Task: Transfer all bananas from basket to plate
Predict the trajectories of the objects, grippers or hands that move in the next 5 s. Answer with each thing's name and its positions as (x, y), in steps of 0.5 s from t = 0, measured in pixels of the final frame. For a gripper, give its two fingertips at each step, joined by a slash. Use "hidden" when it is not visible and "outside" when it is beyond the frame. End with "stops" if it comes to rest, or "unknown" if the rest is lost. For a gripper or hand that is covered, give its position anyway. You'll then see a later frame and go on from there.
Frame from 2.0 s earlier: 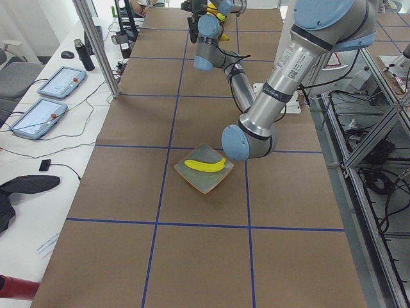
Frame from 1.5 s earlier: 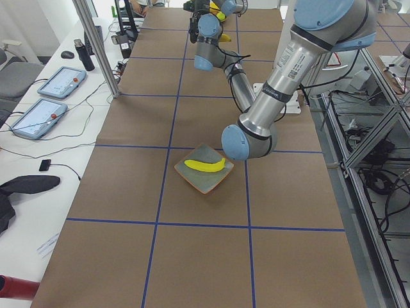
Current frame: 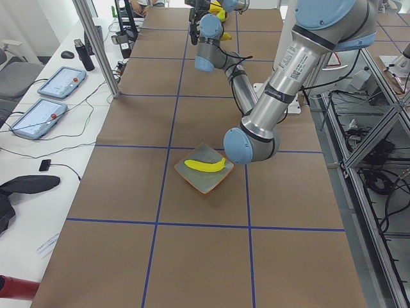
slim yellow banana: (214, 36) (210, 69) (206, 101) (201, 132) (202, 151) (205, 160) stops
robot's left gripper: (217, 42)/(216, 34) (217, 70)/(216, 62) (210, 99)/(209, 91) (209, 129)/(207, 121) (207, 157)/(205, 149) (208, 164)/(207, 156) (210, 168)/(209, 160) (208, 167)/(207, 159) (206, 166)/(205, 158) (206, 166)/(206, 157) (206, 167)/(206, 154)
robot's right gripper: (195, 34)/(206, 37) (187, 29)/(198, 32) (183, 32)/(194, 33) stops

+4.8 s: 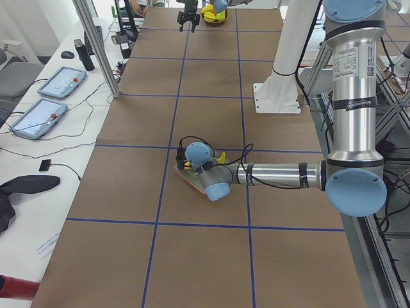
robot's left gripper: (207, 165)/(206, 156) (205, 169)/(205, 153) (200, 169)/(199, 152) (182, 173)/(182, 155) (167, 190)/(172, 171) (166, 191)/(173, 172) (166, 185)/(174, 166) (168, 182)/(175, 163) (167, 180)/(175, 161) stops
robot's right gripper: (182, 32)/(192, 33) (182, 32)/(192, 33) (182, 32)/(193, 33) (182, 31)/(191, 30) (184, 23)/(190, 20) (193, 15)/(197, 10) (200, 11)/(203, 6) (210, 10)/(213, 4) (218, 10)/(220, 3) stops

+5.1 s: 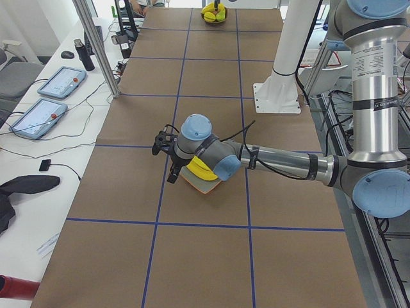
robot's left gripper: (170, 179)/(177, 160) (171, 179)/(179, 160) (172, 179)/(179, 160) (172, 177)/(180, 159) (172, 177)/(179, 158) (173, 175)/(179, 156) (173, 174)/(179, 155) (176, 170)/(180, 151) (172, 153)/(174, 133) (167, 129)/(166, 109) (165, 107)/(164, 88)
robot's right gripper: (217, 12)/(220, 5) (216, 12)/(219, 6) (216, 12)/(219, 6) (217, 12)/(218, 9) (216, 12)/(217, 9) (216, 10)/(217, 7) (217, 3)/outside outside outside (194, 6)/(194, 2) (195, 21)/(194, 17)

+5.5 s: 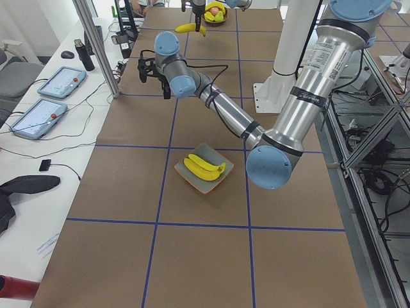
curved yellow banana: (191, 28) (195, 36) (199, 44) (202, 51) (203, 51) (203, 51) (202, 50) stops
robot's left gripper: (166, 95)/(165, 77) (172, 88)/(170, 70) (177, 76)/(174, 58) (183, 67)/(179, 49) (186, 62)/(183, 44) (190, 61)/(187, 43) (193, 60)/(190, 43) (193, 58)/(190, 42) (193, 55)/(190, 41) stops
robot's right gripper: (199, 34)/(199, 29) (202, 42)/(202, 37) (203, 50)/(203, 48) (206, 54)/(206, 54) (207, 54)/(208, 54) (205, 53)/(206, 54) (203, 52)/(203, 53) (203, 50)/(204, 52) stops

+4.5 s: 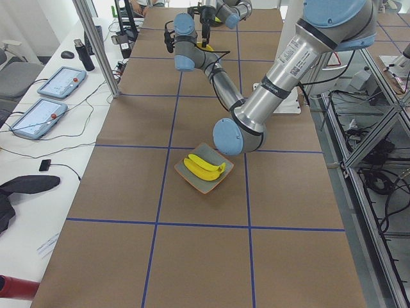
curved yellow banana: (202, 47) (202, 47) (202, 47) (202, 52) (199, 73) (197, 95) (197, 114) (197, 133) (196, 150) (195, 164) (192, 171)
robot's left gripper: (192, 55)/(190, 43) (192, 54)/(190, 44) (192, 52)/(191, 45) (193, 53)/(192, 45) (195, 67)/(194, 59) (195, 95)/(194, 88) (193, 126)/(193, 119) (190, 143)/(191, 137) (191, 157)/(193, 152) (187, 170)/(189, 165) (185, 175)/(186, 171)
robot's right gripper: (204, 48)/(205, 51) (204, 48)/(205, 50) (204, 47)/(205, 50) (206, 40)/(207, 47) (204, 37)/(206, 43) (196, 36)/(199, 40) (191, 37)/(195, 39) stops

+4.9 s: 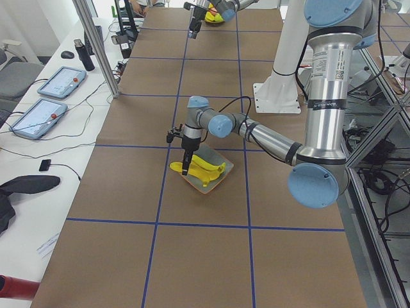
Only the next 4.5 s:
robot's left gripper: (184, 175)/(186, 171) (188, 175)/(189, 171) (189, 176)/(190, 172) (188, 176)/(191, 167) (185, 162)/(189, 152) (182, 138)/(186, 127) (183, 129)/(187, 116) stops
robot's right gripper: (190, 39)/(194, 39) (190, 38)/(194, 39) (190, 38)/(194, 39) (190, 38)/(194, 39) (190, 37)/(193, 38) (189, 31)/(193, 31) (193, 22)/(196, 19) (199, 11)/(202, 8) (212, 5)/(215, 1) (224, 7)/(226, 3)

